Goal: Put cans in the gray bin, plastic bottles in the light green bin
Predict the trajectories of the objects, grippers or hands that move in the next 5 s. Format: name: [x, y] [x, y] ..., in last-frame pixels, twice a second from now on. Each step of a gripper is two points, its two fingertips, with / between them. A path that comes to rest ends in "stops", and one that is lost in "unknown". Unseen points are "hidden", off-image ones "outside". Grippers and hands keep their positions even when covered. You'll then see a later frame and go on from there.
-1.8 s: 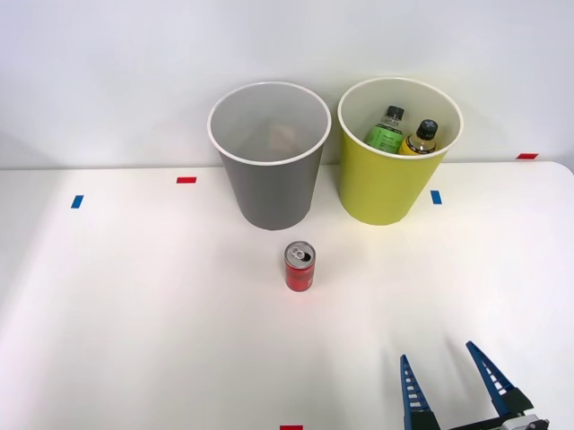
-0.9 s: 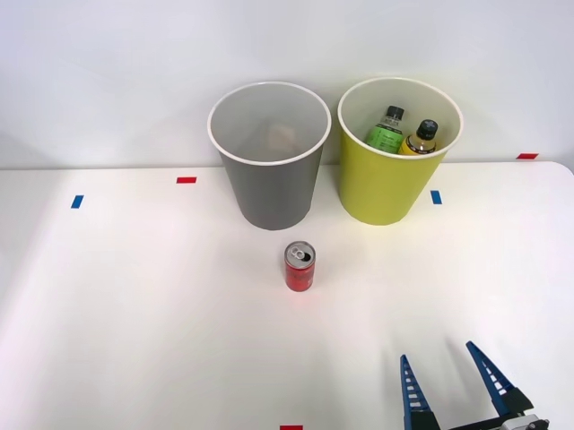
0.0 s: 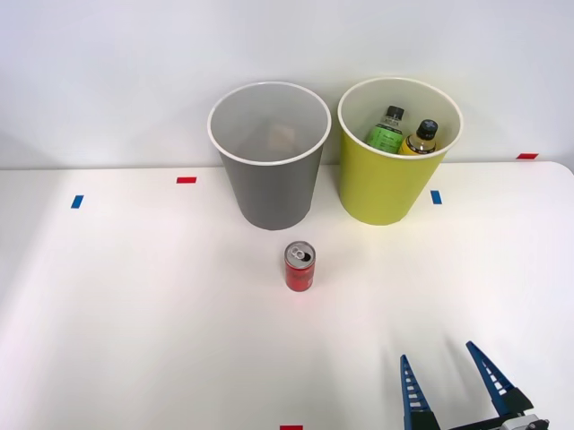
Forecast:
red soda can: [300, 266] [300, 266] [300, 266] [300, 266] [300, 266] [300, 266] [300, 266] [300, 266] [297, 265] [295, 264] [300, 243]
robot's right gripper: [407, 359]/[468, 347] [394, 371]/[453, 354] [367, 364]/[425, 333] [340, 333]/[396, 305] [310, 305]/[362, 275] [292, 296]/[342, 266] [275, 282]/[324, 254] [266, 271]/[314, 245] [274, 256]/[297, 244] [285, 251]/[289, 249] [290, 224]/[294, 222]

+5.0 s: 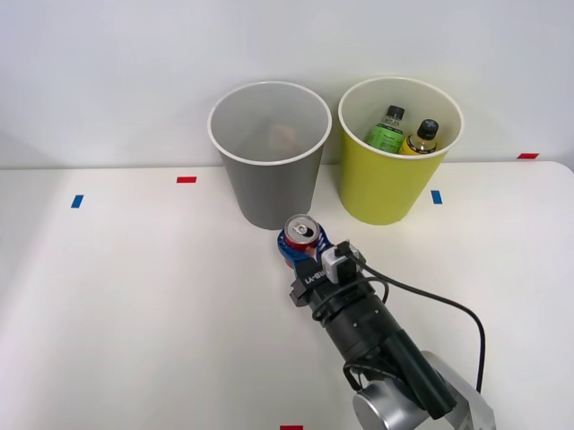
red soda can: [300, 243] [295, 207] [283, 157] [274, 110] [273, 89] [271, 71] [263, 89] [257, 143] hidden hidden hidden
robot's right gripper: [290, 224]/[294, 222] [283, 187]/[288, 185] [271, 133]/[276, 132] [262, 84]/[267, 83] [257, 64]/[261, 63] [261, 51]/[264, 51] [237, 57]/[271, 49] [208, 65]/[271, 47] [245, 94]/[310, 66] [309, 149]/[375, 125] [365, 215]/[432, 200]

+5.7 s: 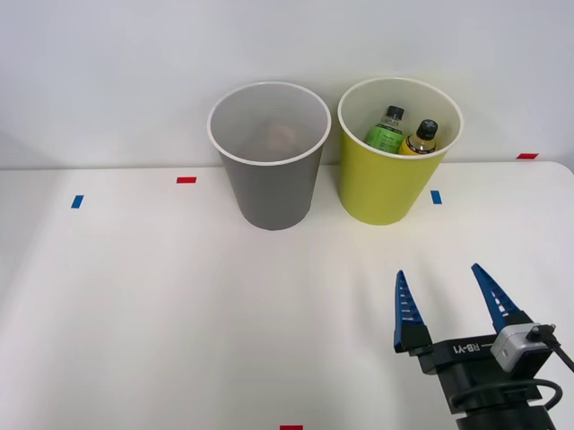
robot's right gripper: [404, 274]/[473, 268] [405, 280]/[474, 278] [391, 291]/[455, 291] [396, 325]/[465, 318] [408, 358]/[479, 354] [409, 376]/[481, 372] [409, 382]/[481, 376] stops

